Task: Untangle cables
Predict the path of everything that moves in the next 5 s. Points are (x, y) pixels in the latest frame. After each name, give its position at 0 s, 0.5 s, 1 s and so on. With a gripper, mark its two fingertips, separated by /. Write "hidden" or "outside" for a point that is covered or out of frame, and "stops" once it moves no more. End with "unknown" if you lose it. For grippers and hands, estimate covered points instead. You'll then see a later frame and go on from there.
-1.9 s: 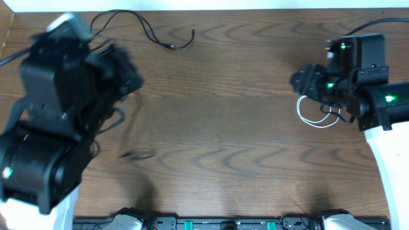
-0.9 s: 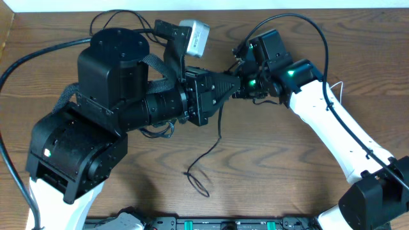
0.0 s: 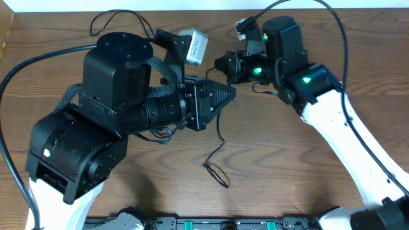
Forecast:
long black cable: (217, 125) (214, 120) (214, 115) (220, 119) (218, 118) (216, 117) (214, 116) (213, 116) (213, 116) (210, 120) (215, 120)
robot's left gripper: (233, 92)/(234, 93) (227, 87)/(228, 87) (225, 83)/(226, 83) (232, 89)/(233, 89) (229, 91)/(231, 91) (228, 91)/(229, 91) (228, 90)/(229, 91) (229, 88)/(230, 89) (229, 88)/(230, 88) (229, 88)/(230, 89) (192, 84)/(224, 92)
robot's right gripper: (217, 63)/(217, 63) (229, 75)/(244, 73) (227, 88)/(245, 70) (223, 65)/(243, 46) (235, 50)/(235, 50) (240, 53)/(270, 60) (250, 38)/(266, 63) (232, 44)/(240, 66) (226, 50)/(231, 70) (227, 59)/(227, 59) (236, 48)/(236, 48)

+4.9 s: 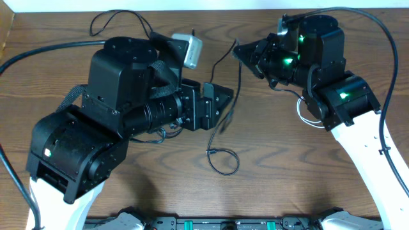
long black cable: (216, 123) (211, 111) (202, 113) (194, 117) (194, 117) (194, 116) (193, 106) (203, 106) (214, 109) (216, 114) (213, 112)
robot's left gripper: (200, 85)/(231, 94) (165, 70)/(195, 60) (162, 69)/(179, 48) (172, 65)/(179, 56) (172, 64)/(178, 56) (174, 62)/(176, 59) (175, 42)/(176, 41) (176, 24)/(177, 23) (222, 48)/(223, 48) (223, 49)/(223, 49) (207, 47)/(208, 46)
robot's right gripper: (236, 50)/(236, 50) (212, 52)/(212, 52) (184, 83)/(184, 83) (182, 82)/(182, 82) (179, 82)/(179, 82) (181, 80)/(181, 80) (179, 96)/(198, 71) (230, 76)/(262, 72) (216, 89)/(244, 88) (218, 106)/(245, 105) (227, 109)/(254, 105)

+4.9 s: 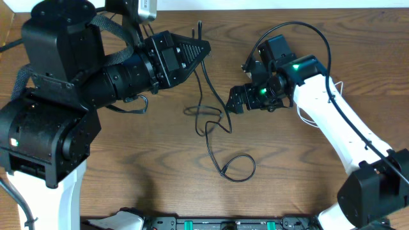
long black cable: (212, 112) (215, 112) (218, 113) (215, 117) (215, 117) (216, 116) (215, 114) (213, 112) (211, 110) (201, 111) (213, 105)
robot's left gripper: (207, 47)/(208, 47) (212, 47)/(213, 47) (212, 47)/(213, 47) (212, 48)/(213, 47) (212, 47)/(213, 47) (212, 47)/(213, 47) (212, 47)/(213, 47) (212, 46)/(213, 46) (188, 43)/(189, 42) (137, 52)/(138, 51) (128, 58)/(129, 57)
robot's right gripper: (227, 107)/(254, 105) (213, 115)/(238, 104) (222, 114)/(233, 109) (220, 112)/(228, 107) (211, 122)/(221, 115) (209, 122)/(219, 113) (215, 115)/(220, 110) (215, 109)/(215, 109) (243, 115)/(243, 115) (237, 91)/(237, 91) (332, 84)/(332, 84)

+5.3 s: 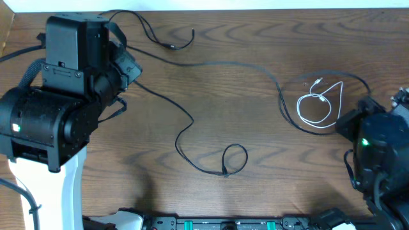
long black cable: (238, 96) (212, 115) (191, 128) (187, 122) (182, 115) (179, 110) (179, 110) (179, 110) (179, 110) (174, 107) (105, 106)
robot's left gripper: (119, 62)/(120, 61) (104, 63)/(105, 62) (108, 44)/(109, 43) (147, 2)/(149, 2) (46, 29)/(58, 17) (76, 68)/(93, 50) (74, 90)/(92, 74) (78, 102)/(94, 85) (87, 104)/(97, 93) (63, 74)/(64, 73) outside
robot's right gripper: (367, 100)/(367, 100) (352, 93)/(354, 95) (287, 86)/(316, 102) (274, 90)/(304, 104) (269, 97)/(298, 108) (265, 97)/(295, 107) (260, 99)/(291, 109) (259, 100)/(290, 109) (259, 100)/(290, 110) (258, 101)/(289, 110) (257, 98)/(287, 107)

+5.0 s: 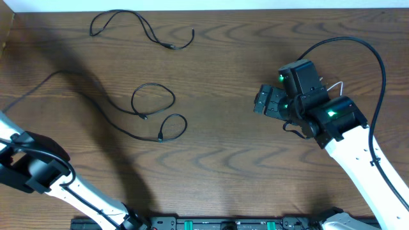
long black cable: (105, 106) (99, 106) (99, 106) (99, 107) (98, 106) (97, 106) (97, 104) (97, 101) (97, 101) (98, 97) (100, 93)
robot's left gripper: outside (40, 96)/(55, 70) (85, 103)/(106, 81) (88, 129)/(112, 104) (127, 146)/(148, 125) (133, 148)/(150, 125) (138, 129)/(143, 122) (138, 113)/(139, 112) (144, 121)/(145, 120) (152, 133)/(152, 132) (151, 129)/(151, 129)
robot's right gripper: (257, 98)/(287, 107) (255, 99)/(286, 108) (256, 103)/(287, 112) (253, 98)/(285, 107) (252, 99)/(283, 108) (251, 100)/(282, 108) (251, 100)/(282, 109) (249, 105)/(281, 113) (248, 100)/(279, 108) stops

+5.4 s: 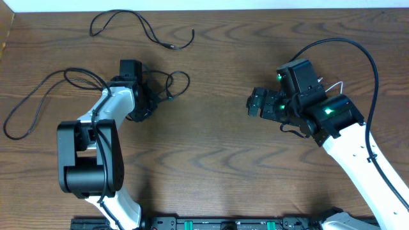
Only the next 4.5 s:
robot's left gripper: (150, 107)/(151, 107) (140, 91)/(141, 90) (65, 103)/(66, 102) (40, 132)/(41, 131) (27, 136)/(27, 135) (14, 113)/(14, 112) (13, 103)/(13, 102) (35, 121)/(35, 120) (26, 119)/(27, 118) (12, 95)/(13, 94)

